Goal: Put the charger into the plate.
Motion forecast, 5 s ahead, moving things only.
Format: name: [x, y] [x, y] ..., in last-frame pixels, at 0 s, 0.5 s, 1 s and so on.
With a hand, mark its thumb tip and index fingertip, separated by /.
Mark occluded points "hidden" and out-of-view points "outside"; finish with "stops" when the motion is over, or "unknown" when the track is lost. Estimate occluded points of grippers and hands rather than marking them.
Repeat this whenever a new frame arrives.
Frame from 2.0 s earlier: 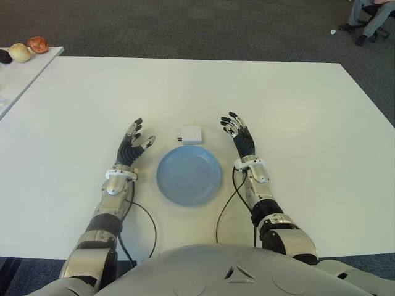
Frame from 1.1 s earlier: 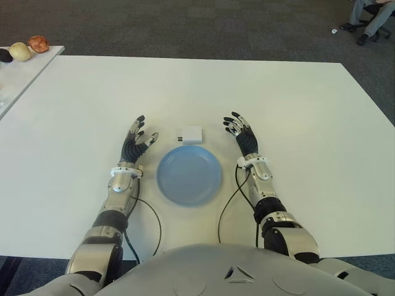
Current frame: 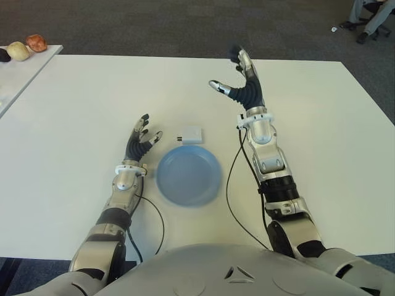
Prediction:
right robot hand: [210, 83]/[235, 49] [198, 75]/[212, 32] [185, 109]/[182, 72] [196, 129]/[188, 101] [201, 135]/[188, 109] [205, 135]/[188, 110] [212, 134]/[189, 111] [214, 134]/[188, 112] [214, 137]/[186, 116] [215, 144]/[186, 125] [215, 149]/[188, 131]

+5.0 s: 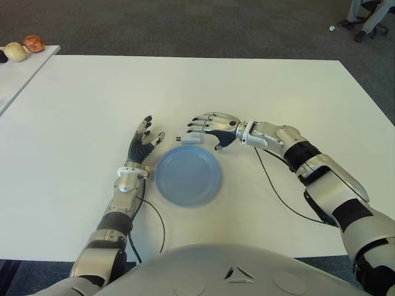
white charger: [191, 135] [191, 135] [191, 135] [190, 136] [190, 135] [191, 135] [192, 136] [193, 136] [199, 134] [217, 135] [226, 137]
right robot hand: [215, 149]/[188, 131] [217, 154]/[189, 136] [216, 155]/[190, 136] [215, 156]/[190, 136] [215, 157]/[191, 136] [216, 157]/[193, 136] [218, 157]/[194, 136] [220, 157]/[196, 136] [225, 156]/[202, 136] [245, 157]/[220, 137] [257, 160]/[231, 140]

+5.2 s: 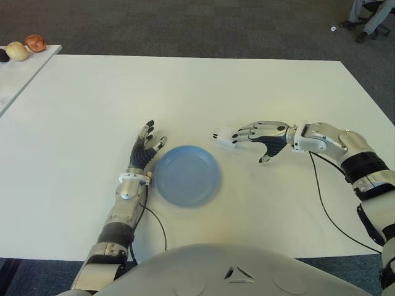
right robot hand: [260, 162]/[233, 142] [270, 166]/[239, 147] [271, 171]/[240, 152] [267, 173]/[238, 151] [244, 160]/[225, 130] [231, 148]/[222, 113] [225, 138]/[223, 101] [222, 137]/[222, 102] [219, 136]/[221, 105] [214, 140]/[217, 112] [214, 143]/[218, 117]

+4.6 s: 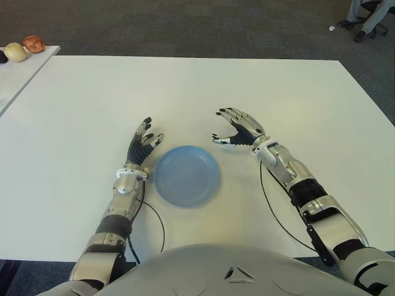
right robot hand: [214, 141]/[216, 113] [214, 144]/[218, 118] [215, 146]/[218, 123] [218, 146]/[221, 123] [219, 146]/[222, 123] [220, 147]/[222, 123] [221, 149]/[222, 122] [221, 149]/[221, 121] [221, 149]/[220, 122] [221, 149]/[223, 125] [221, 148]/[226, 126]

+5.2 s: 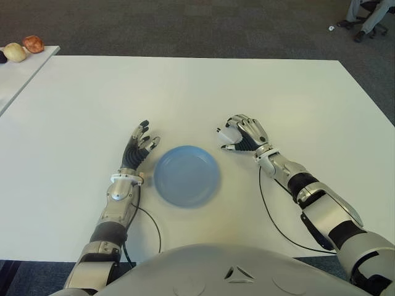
white charger: [230, 136] [217, 132] [214, 131] stops
right robot hand: [222, 147]/[226, 126] [221, 148]/[221, 122] [220, 149]/[221, 121] [220, 149]/[222, 121] [220, 149]/[223, 121] [219, 146]/[220, 117] [214, 138]/[215, 107] [207, 136]/[203, 103] [205, 140]/[198, 107] [205, 144]/[198, 113] [206, 149]/[197, 120]

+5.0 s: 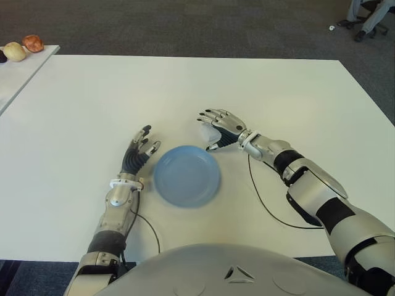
left robot hand: [159, 142]/[149, 126] [157, 146]/[148, 130] [156, 150]/[146, 133] [154, 153]/[145, 136] stops
right robot hand: [206, 149]/[197, 120] [207, 150]/[197, 121] [207, 150]/[198, 123] [206, 150]/[200, 122] [206, 149]/[202, 122] [206, 149]/[201, 121] [209, 150]/[201, 123] [214, 151]/[205, 123] stops

